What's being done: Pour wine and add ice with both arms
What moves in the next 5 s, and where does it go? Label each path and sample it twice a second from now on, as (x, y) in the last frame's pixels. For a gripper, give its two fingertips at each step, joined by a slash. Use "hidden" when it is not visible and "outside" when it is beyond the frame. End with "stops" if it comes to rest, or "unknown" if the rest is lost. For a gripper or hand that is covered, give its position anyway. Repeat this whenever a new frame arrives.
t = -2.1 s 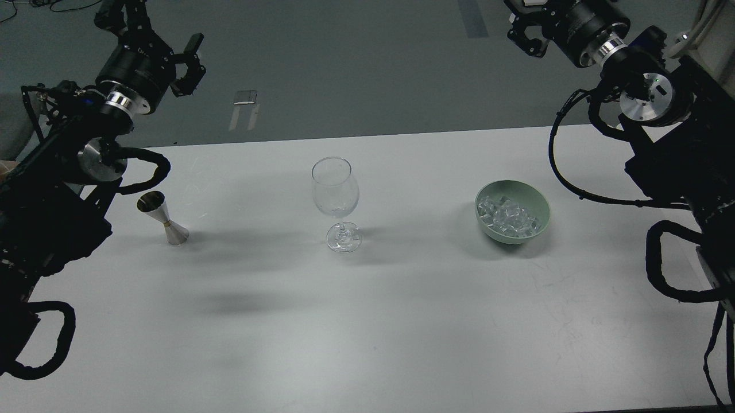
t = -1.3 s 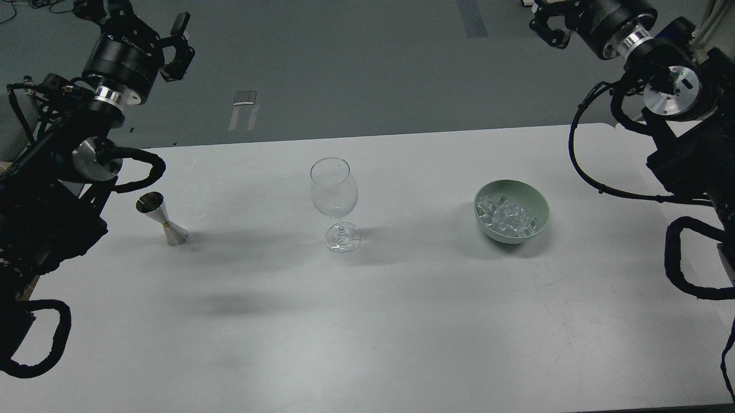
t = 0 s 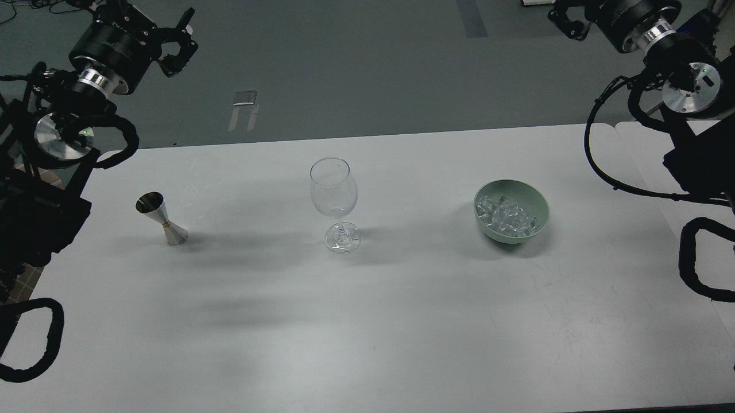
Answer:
steel jigger: (162, 218) (162, 218) (162, 218) (162, 218) (162, 218) (162, 218) (162, 218) (162, 218) (162, 218) (161, 214) (158, 201)
robot's left gripper: outside/(185, 9) outside/(105, 23) (4, 120)/(82, 148) (71, 208)/(130, 215) (111, 249)/(158, 255) (122, 235)/(165, 241) (144, 220)/(170, 223) (152, 228)/(175, 231) (149, 222)/(171, 225) (152, 208)/(173, 210) (162, 205)/(164, 205)
robot's right gripper: outside outside outside outside outside outside/(593, 3) outside/(599, 5) outside/(620, 4) outside/(620, 13) stops

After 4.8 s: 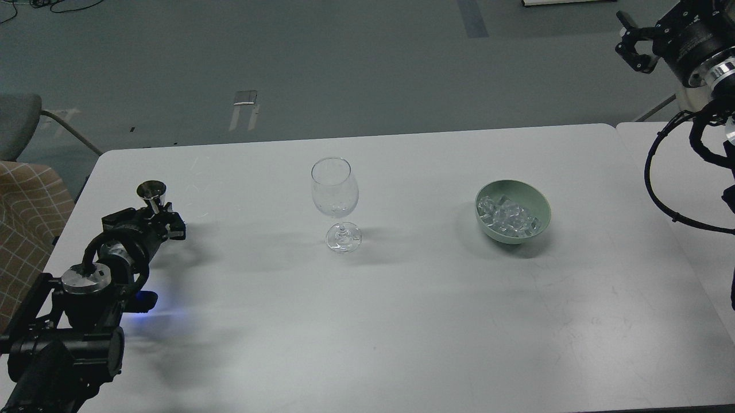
steel jigger: (158, 205) (158, 193) (167, 155) (190, 130) (218, 137) (235, 136) (258, 132) (274, 135) (280, 136) (287, 139) (288, 145)
robot's left gripper: (157, 206)/(164, 207) (160, 195)/(161, 195) (169, 154)/(169, 154) (195, 131)/(195, 131) (225, 142)/(225, 142) (249, 149)/(249, 149) (272, 136)/(272, 136) (281, 142)/(281, 142) (286, 138)/(286, 138) (295, 144)/(295, 144) (296, 148)/(296, 148)
robot's right gripper: outside/(623, 13) outside/(623, 13) outside/(629, 17) outside/(637, 18) outside/(646, 18) outside/(646, 27) outside/(654, 24) stops

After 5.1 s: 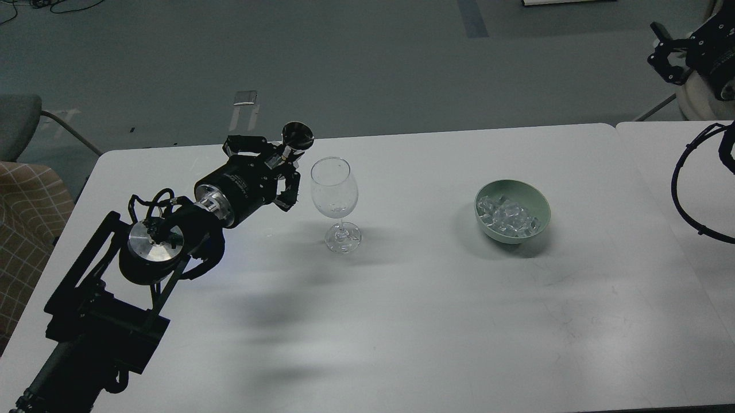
steel jigger: (287, 147) (285, 147) (285, 143) (285, 140) (285, 141) (287, 135) (288, 134) (299, 140) (294, 135) (295, 124) (289, 116)
robot's left gripper: (295, 148)/(295, 148) (290, 146)/(290, 146) (290, 141)/(290, 141) (293, 135)/(293, 135) (287, 138)/(287, 138) (290, 130)/(290, 130) (288, 126)/(288, 126) (299, 132)/(299, 132) (294, 127)/(294, 127) (293, 111)/(293, 111) (288, 102)/(288, 102)
robot's right gripper: outside/(658, 23) outside/(664, 21) outside/(670, 20) outside/(672, 19) outside/(673, 19) outside/(675, 16) outside/(676, 16) outside/(676, 16) outside/(679, 15) outside/(688, 11) outside/(690, 11)

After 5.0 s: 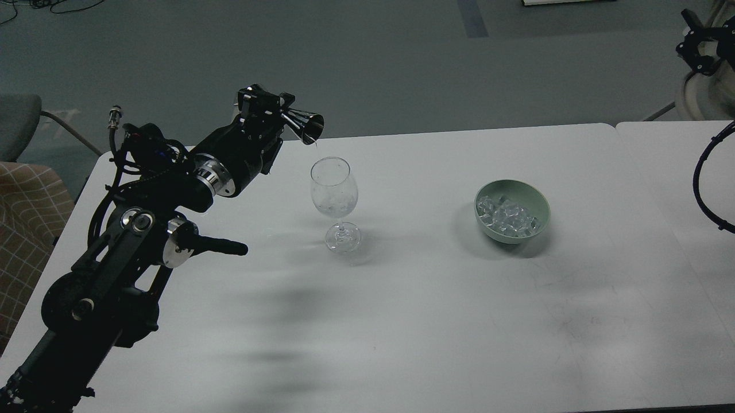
steel jigger: (289, 117) (284, 100) (254, 114) (214, 140) (175, 171) (157, 187) (154, 192) (157, 196) stops
robot's left gripper: (289, 103)/(289, 103) (285, 82)/(285, 82) (269, 96)/(269, 96) (219, 113)/(219, 113) (181, 171)/(181, 171) (163, 195)/(164, 195) (150, 194)/(163, 195) (147, 193)/(167, 195) (137, 186)/(175, 190) (105, 120)/(161, 130) (127, 28)/(190, 62)
robot's right gripper: outside/(690, 11) outside/(695, 9) outside/(700, 7) outside/(713, 12) outside/(703, 19) outside/(702, 16) outside/(699, 16) outside/(699, 15) outside/(699, 15) outside/(700, 16) outside

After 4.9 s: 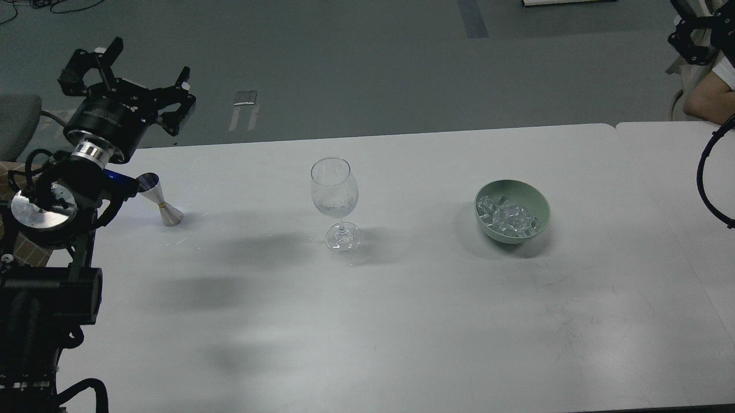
robot's left gripper: (120, 38)/(183, 67) (148, 20)/(201, 64) (135, 33)/(191, 74) (126, 49)/(184, 85) (131, 56)/(188, 90) (126, 56)/(184, 89) (129, 61)/(186, 94) (134, 69)/(190, 101) (130, 72)/(187, 103) (132, 76)/(188, 106) (131, 79)/(187, 109)
robot's right gripper: outside outside (529, 78)/(565, 87) (488, 196)/(524, 189) (489, 205)/(526, 196) (492, 207)/(521, 200) (496, 210)/(524, 203) (495, 212)/(521, 205) (495, 219)/(519, 212) (499, 219)/(516, 214) (511, 216)/(523, 212)

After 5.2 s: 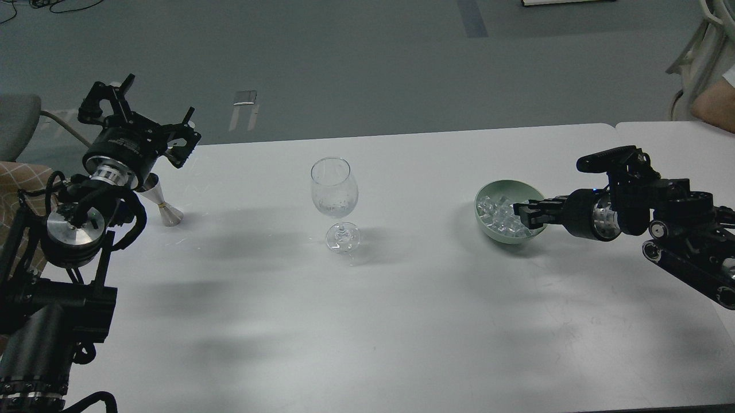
robot's left gripper: (130, 79)/(186, 109) (126, 78)/(183, 109) (130, 89)/(185, 119) (131, 93)/(186, 121) (128, 94)/(184, 122) (128, 94)/(183, 122) (126, 94)/(182, 122) (117, 91)/(174, 119) (116, 92)/(173, 120) (106, 88)/(165, 116) (97, 87)/(157, 113)
robot's right gripper: (516, 213)/(529, 210) (519, 195)/(532, 192) (510, 210)/(531, 205) (511, 218)/(532, 213) (512, 216)/(528, 212) (514, 217)/(526, 214) (513, 211)/(525, 208) (505, 209)/(520, 206) (488, 212)/(507, 208) (488, 213)/(504, 210) (488, 216)/(502, 213)

